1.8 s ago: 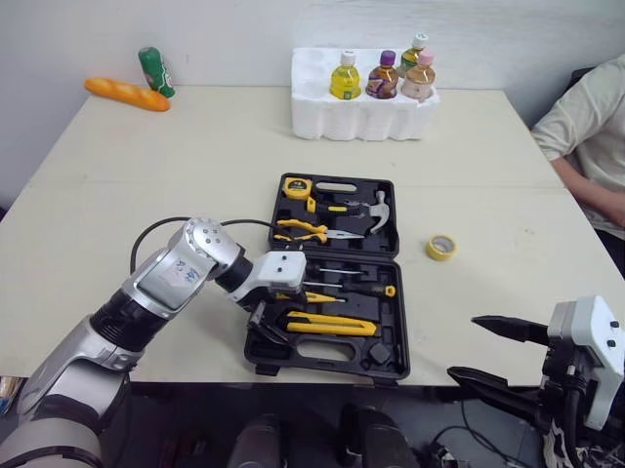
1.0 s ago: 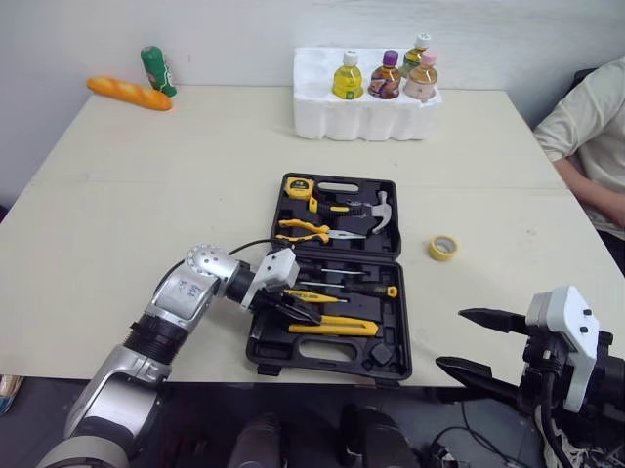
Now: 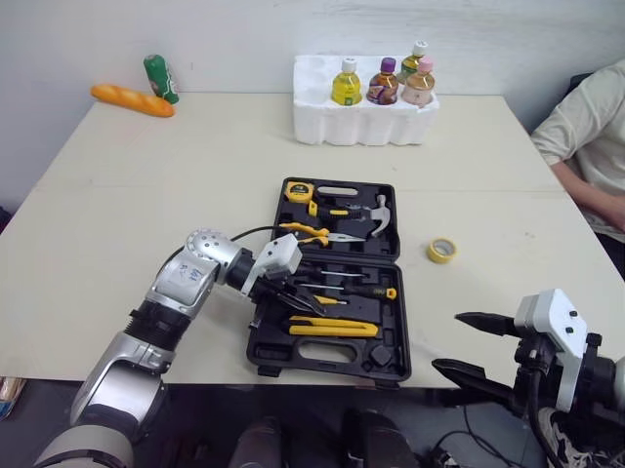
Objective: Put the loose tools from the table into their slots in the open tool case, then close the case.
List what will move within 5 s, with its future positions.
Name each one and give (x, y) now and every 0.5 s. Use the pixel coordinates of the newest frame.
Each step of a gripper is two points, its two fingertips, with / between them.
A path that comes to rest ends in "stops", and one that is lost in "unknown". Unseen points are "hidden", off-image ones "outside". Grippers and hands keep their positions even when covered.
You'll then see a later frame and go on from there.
yellow tape roll: (441, 249) (441, 249) (441, 249) (441, 249) (441, 249) (439, 247) (437, 246) (435, 245) (401, 303) (375, 350) (381, 352)
left gripper: (326, 311)/(322, 316) (329, 327)/(325, 332) (301, 322)/(301, 330) (220, 291)/(233, 309) (138, 260)/(164, 288) (199, 242)/(217, 279) (260, 223)/(271, 271) (321, 205)/(324, 262) (318, 248)/(308, 305) (316, 281)/(297, 338) (321, 279)/(301, 334)
right gripper: (454, 316)/(432, 363) (454, 320)/(432, 366) (475, 318)/(455, 361) (544, 318)/(540, 351) (613, 318)/(623, 341) (552, 291)/(558, 312) (491, 264)/(493, 283) (430, 237)/(427, 254) (400, 299)/(397, 317) (376, 344)/(376, 367) (379, 326)/(385, 367)

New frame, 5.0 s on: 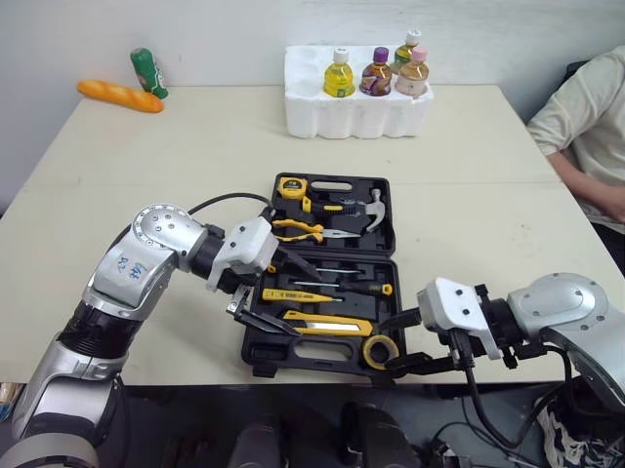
yellow utility knife: (323, 324) (324, 324) (325, 324) (325, 325) (327, 324) (323, 324) (340, 332) (344, 336) (335, 336) stops
yellow tape roll: (381, 352) (380, 351) (380, 351) (381, 351) (383, 352) (380, 351) (401, 354) (405, 359) (396, 359) stops
black tool case: (331, 279) (331, 279) (331, 279) (331, 279) (331, 279) (331, 279) (344, 284) (346, 288) (337, 288) stops
left gripper: (321, 279)/(301, 334) (321, 277)/(301, 333) (321, 276)/(302, 331) (313, 262)/(303, 311) (240, 247)/(240, 259) (253, 239)/(254, 244) (271, 250)/(272, 255) (277, 254)/(277, 259) (269, 255)/(269, 260) (244, 257)/(244, 261) (248, 235)/(247, 239)
right gripper: (379, 326)/(385, 367) (372, 341)/(372, 364) (368, 350)/(364, 361) (373, 349)/(372, 359) (449, 279)/(448, 284) (426, 261)/(425, 264) (406, 257)/(406, 261) (405, 259)/(405, 263) (397, 260)/(397, 264) (412, 264)/(412, 268) (425, 251)/(425, 255)

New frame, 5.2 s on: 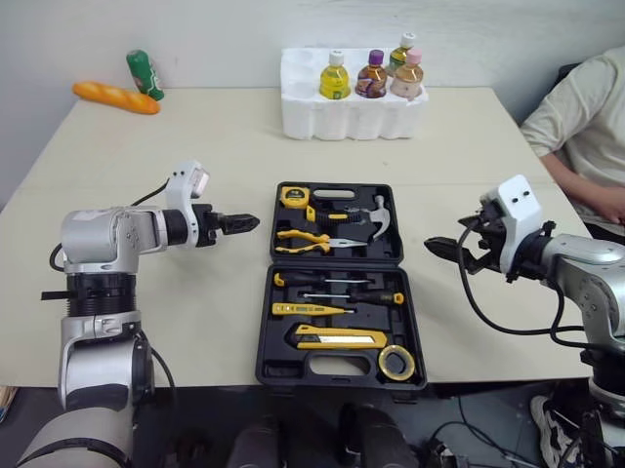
yellow utility knife: (336, 337) (337, 337) (337, 336) (340, 340) (339, 327) (335, 303) hidden hidden hidden hidden hidden
yellow tape roll: (396, 363) (396, 363) (396, 363) (400, 365) (399, 351) (392, 324) hidden hidden hidden hidden hidden
black tool case: (340, 289) (340, 289) (340, 289) (344, 293) (344, 271) (342, 232) (341, 244) (342, 264) (343, 285) (349, 282) (355, 295)
left gripper: (260, 219)/(259, 223) (284, 232)/(281, 238) (288, 234)/(284, 240) (293, 242)/(289, 247) (290, 231)/(285, 233) (282, 207)/(277, 203) (278, 205)/(275, 203) (277, 206)/(275, 206) (276, 207)/(275, 210) (296, 218)/(296, 223) (284, 261)/(283, 267)
right gripper: (425, 241)/(425, 245) (393, 235)/(395, 241) (394, 237)/(396, 243) (386, 240)/(390, 246) (389, 225)/(395, 227) (400, 199)/(408, 195) (400, 241)/(406, 239) (400, 296)/(403, 297) (399, 351)/(400, 356) (397, 344)/(397, 352) (420, 308)/(419, 317)

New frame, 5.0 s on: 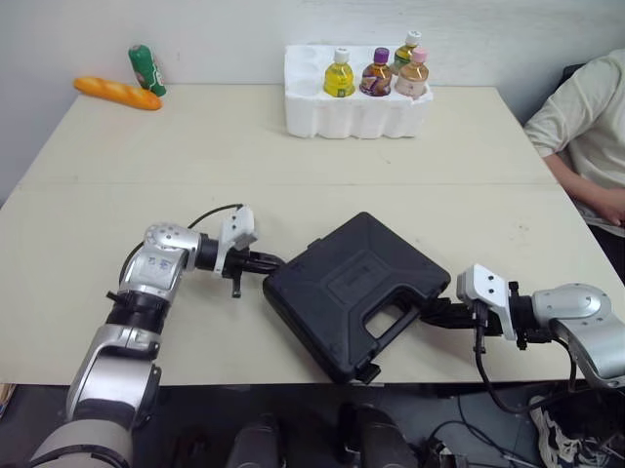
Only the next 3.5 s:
black tool case: (355, 295) (371, 299) (360, 296) (356, 297) (349, 296) (351, 296) (356, 296) (356, 296)
left gripper: (284, 261)/(283, 267) (356, 212)/(355, 218) (433, 269)/(429, 273) (427, 279)/(423, 282) (420, 277)/(416, 280) (390, 295)/(386, 298) (351, 328)/(347, 332) (358, 340)/(353, 345)
right gripper: (420, 308)/(419, 317) (454, 314)/(453, 319) (445, 308)/(444, 313) (439, 302)/(438, 306) (429, 298)/(428, 301) (417, 331)/(416, 336) (393, 383)/(392, 389) (373, 371)/(372, 376)

